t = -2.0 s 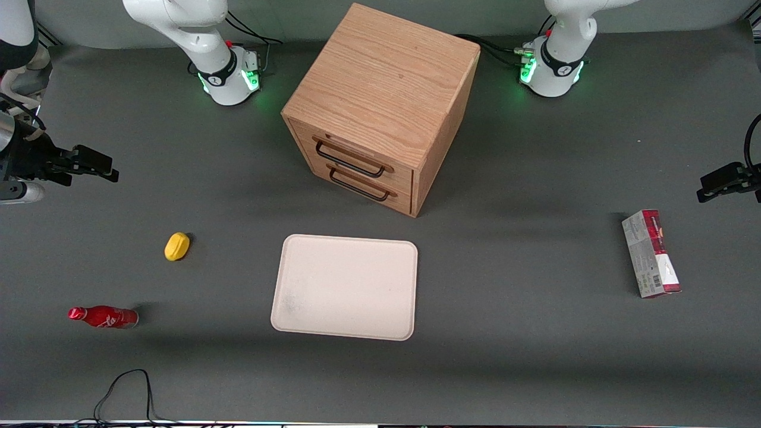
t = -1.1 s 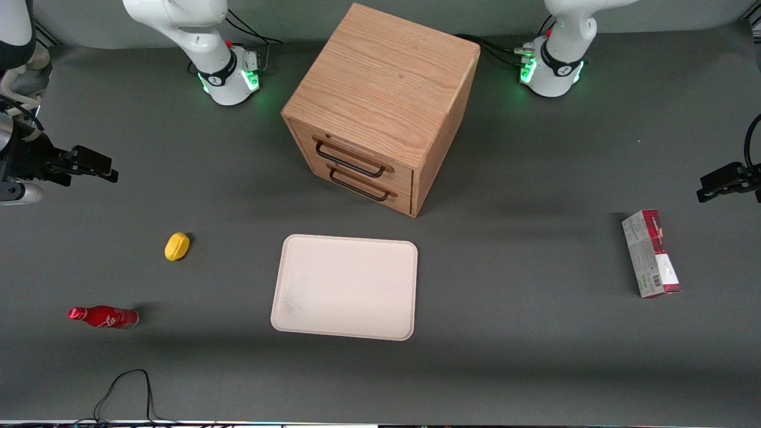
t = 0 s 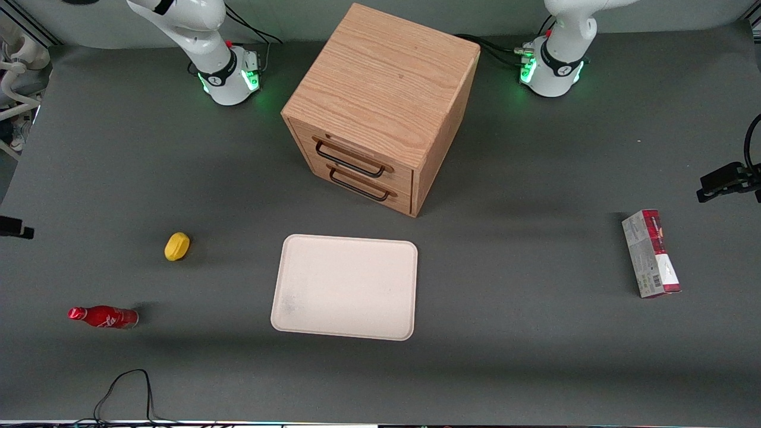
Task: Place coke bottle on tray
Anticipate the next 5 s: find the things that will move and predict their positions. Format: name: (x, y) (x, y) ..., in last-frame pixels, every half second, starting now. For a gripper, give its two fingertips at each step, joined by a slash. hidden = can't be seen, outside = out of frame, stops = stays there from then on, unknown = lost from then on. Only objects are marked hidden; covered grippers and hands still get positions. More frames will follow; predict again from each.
red coke bottle: (107, 317) (107, 317) (107, 317) (107, 317) (107, 317) (107, 317) (107, 317) (107, 316) (104, 311) (90, 291) (65, 230)
gripper: outside/(35, 233) outside/(27, 257) (25, 290)/(64, 283) (50, 306)/(86, 302) (59, 317)/(95, 313) (63, 319)/(97, 315) (68, 319)/(100, 315) (80, 318)/(93, 316) (81, 315)/(93, 313) (61, 294)/(74, 292) (30, 228)/(45, 225)

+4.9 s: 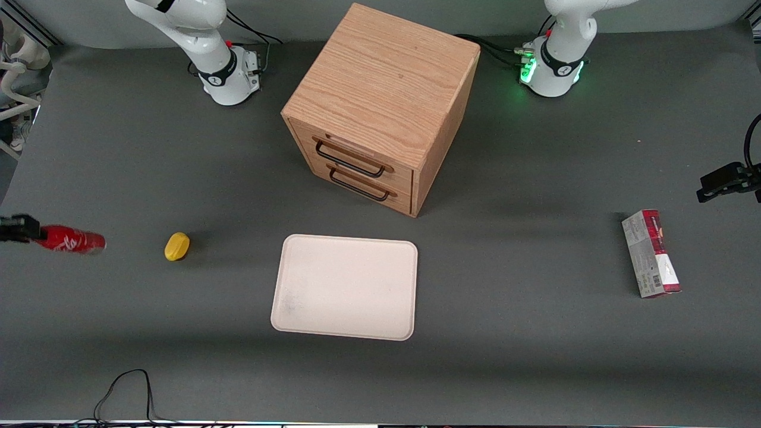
red coke bottle: (65, 240) (68, 196) (91, 200) (173, 241) (236, 272) (264, 280) (280, 289) (286, 295) (281, 296) stops
gripper: (32, 240)/(46, 238) (31, 183)/(46, 181) (51, 193)/(66, 192) (143, 239)/(156, 241) (211, 270)/(224, 273) (246, 277)/(259, 280) (258, 288)/(270, 290) (266, 295)/(278, 297) (266, 295)/(279, 298) (253, 294)/(288, 302) (252, 295)/(288, 302)

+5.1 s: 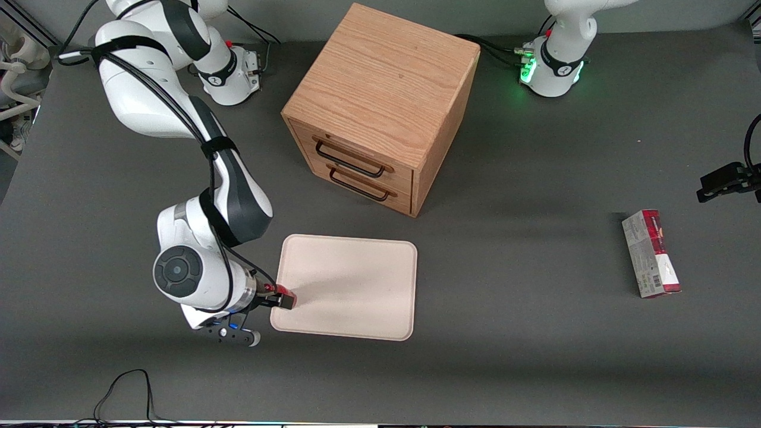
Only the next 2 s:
gripper: (250, 296)/(285, 303) (190, 277)/(229, 281) (125, 229)/(166, 229) (96, 183)/(139, 183) (94, 171)/(138, 169)

